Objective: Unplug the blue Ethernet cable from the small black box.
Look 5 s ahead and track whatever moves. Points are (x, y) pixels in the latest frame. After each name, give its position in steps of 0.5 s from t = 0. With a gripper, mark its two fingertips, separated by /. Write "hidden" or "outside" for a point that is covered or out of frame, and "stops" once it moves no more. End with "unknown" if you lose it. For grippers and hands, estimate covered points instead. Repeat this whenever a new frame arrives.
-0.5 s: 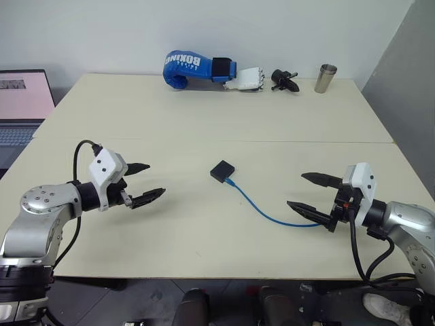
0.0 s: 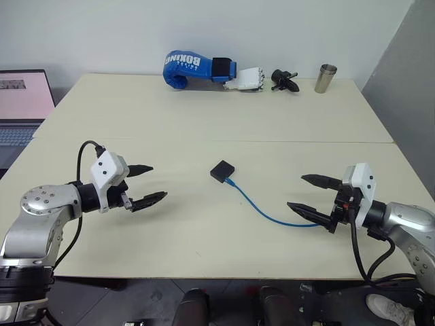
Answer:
small black box: (222, 171) (222, 171) (222, 171) (224, 169) (227, 163) (226, 160) (208, 159) (211, 158) (213, 162) (219, 173) (223, 166)
blue Ethernet cable: (294, 216) (294, 216) (294, 216) (297, 214) (304, 209) (310, 203) (296, 200) (297, 202) (298, 204) (298, 211) (300, 209)
left gripper: (154, 168)/(168, 193) (165, 171)/(175, 198) (177, 175)/(182, 204) (182, 176)/(185, 203) (182, 171)/(187, 193) (187, 168)/(193, 180) (202, 166)/(205, 170) (206, 164)/(208, 167) (209, 168)/(211, 170) (214, 176)/(215, 179) (217, 171)/(219, 175)
right gripper: (301, 177)/(287, 203) (277, 176)/(261, 199) (252, 176)/(236, 196) (242, 173)/(229, 189) (245, 169)/(239, 179) (245, 165)/(245, 170) (230, 165)/(229, 171) (231, 164)/(230, 172) (231, 166)/(229, 177) (248, 159)/(242, 172) (234, 170)/(230, 180)

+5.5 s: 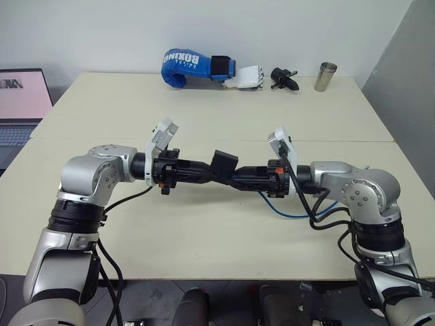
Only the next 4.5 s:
small black box: (223, 167) (223, 167) (222, 168) (222, 168) (209, 159) (206, 164) (185, 157) (160, 150) stops
blue Ethernet cable: (300, 209) (300, 210) (299, 210) (299, 211) (313, 220) (330, 209) stops
left gripper: (217, 171)/(219, 175) (217, 171)/(218, 175) (216, 172)/(218, 176) (216, 172)/(217, 176) (203, 163)/(204, 167) (203, 167)/(205, 170) (181, 159)/(186, 162) (154, 151)/(163, 154) (139, 149)/(154, 156) (122, 145)/(143, 157)
right gripper: (233, 172)/(228, 181) (233, 174)/(228, 181) (233, 175)/(229, 180) (232, 176)/(230, 180) (252, 184)/(250, 187) (278, 160)/(275, 163) (257, 162)/(250, 173) (233, 163)/(222, 182) (245, 161)/(233, 180) (260, 158)/(247, 177)

